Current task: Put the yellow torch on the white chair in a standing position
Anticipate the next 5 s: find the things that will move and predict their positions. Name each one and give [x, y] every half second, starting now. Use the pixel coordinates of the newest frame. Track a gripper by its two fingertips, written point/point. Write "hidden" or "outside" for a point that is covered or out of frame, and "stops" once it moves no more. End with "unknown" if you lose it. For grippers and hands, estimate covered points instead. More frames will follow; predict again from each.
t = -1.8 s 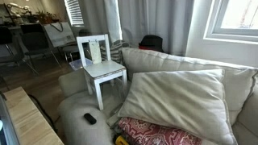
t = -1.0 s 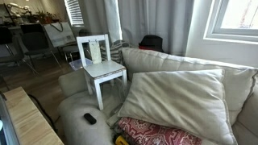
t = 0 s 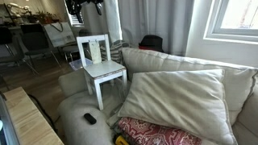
gripper: [101, 14]/[83, 22] [102, 17]/[84, 24] [119, 57]/[101, 60] [115, 93]/[97, 92] [115, 95]/[98, 94] [113, 115]/[97, 112] [114, 125]/[99, 122] [115, 127]/[100, 126] [117, 134]/[103, 136] [123, 135]/[109, 139] [126, 136]/[112, 142]

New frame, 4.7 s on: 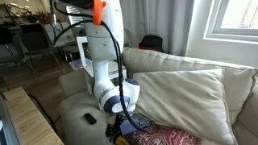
gripper: [125, 135]/[111, 140] [126, 136]/[114, 142] [125, 137]/[118, 141] [125, 135]/[118, 138] [119, 121]/[112, 123] [118, 116]/[108, 118] [117, 125]/[103, 130] [121, 128]/[108, 134] [124, 132]/[111, 139] [124, 135]/[113, 141] [122, 138]/[116, 142]

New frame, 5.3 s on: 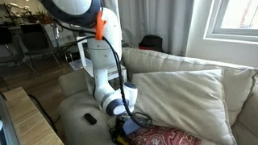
yellow and black torch: [124, 142] [123, 140] [120, 134] [115, 121] [112, 112] [112, 100] [110, 74] [108, 68] [100, 54] [97, 49] [100, 50]
gripper: [122, 138]/[116, 142] [121, 135]/[114, 138] [118, 127]/[111, 129] [113, 111]/[106, 113] [111, 98]/[104, 100] [111, 88]/[104, 90] [110, 62]/[103, 64] [108, 56]/[101, 58] [100, 41]/[93, 43] [96, 36]/[89, 36] [100, 38]/[94, 40]

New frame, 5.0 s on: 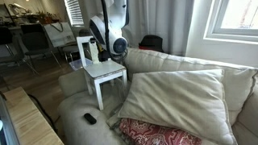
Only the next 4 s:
yellow and black torch: [100, 50] [96, 56] [96, 58] [97, 60] [96, 60] [97, 59] stops
gripper: [100, 38]/[94, 40] [97, 46]/[90, 47] [96, 50]/[90, 50] [102, 50]/[93, 51] [101, 51]/[89, 52] [103, 52]/[90, 54] [112, 49]/[99, 52] [115, 42]/[100, 45] [105, 41]/[90, 43]

